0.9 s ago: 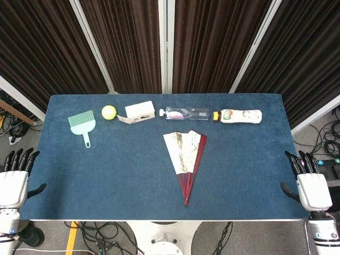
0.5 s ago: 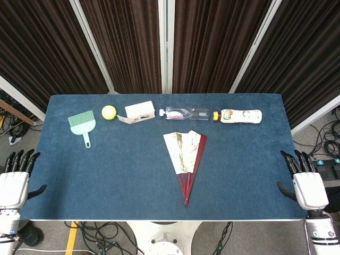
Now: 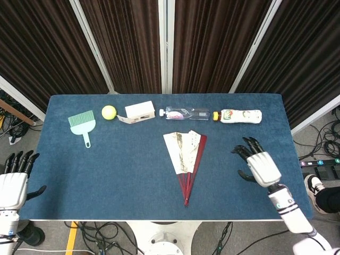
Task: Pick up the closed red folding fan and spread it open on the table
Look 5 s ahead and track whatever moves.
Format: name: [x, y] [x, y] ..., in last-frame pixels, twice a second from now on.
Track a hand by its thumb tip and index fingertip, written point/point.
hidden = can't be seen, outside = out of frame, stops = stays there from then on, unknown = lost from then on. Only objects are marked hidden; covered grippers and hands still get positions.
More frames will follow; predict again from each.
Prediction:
red and cream folding fan: [185, 159] [185, 159] [185, 159] [183, 157] [181, 152] [174, 149] [159, 142] [151, 140] [147, 139] [146, 138] [153, 137]
left robot hand: [46, 186]/[39, 154] [46, 188]/[39, 155] [48, 186]/[41, 154] [50, 183]/[44, 151] [65, 172]/[59, 138] [108, 164]/[105, 129] [133, 158]/[130, 127] [135, 152]/[137, 126] [138, 150]/[139, 127] [135, 147]/[137, 129] [129, 147]/[126, 138]
right robot hand: [239, 171]/[232, 152] [203, 172]/[196, 155] [196, 168]/[191, 158] [189, 169]/[182, 161] [180, 161]/[174, 154] [176, 153]/[167, 146] [160, 147]/[151, 139] [150, 147]/[140, 137] [148, 145]/[137, 133] [148, 144]/[137, 132] [155, 141]/[147, 131]

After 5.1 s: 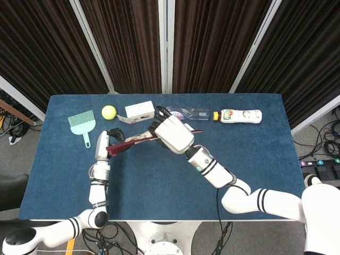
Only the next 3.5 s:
red and cream folding fan: [155, 137] [161, 137] [173, 140] [178, 147] [183, 155] [180, 156] stops
left robot hand: [128, 147]/[123, 140] [105, 147]/[101, 140] [114, 151]/[113, 147] [123, 155]/[123, 149] [133, 160]/[137, 141] [130, 160]/[135, 136] [106, 162]/[110, 129] [65, 167]/[61, 133]
right robot hand: [157, 140]/[150, 131] [177, 149]/[172, 143] [195, 160]/[190, 154] [201, 168]/[197, 162] [205, 175]/[199, 165] [212, 177]/[199, 154] [237, 176]/[223, 146] [271, 174]/[269, 146]

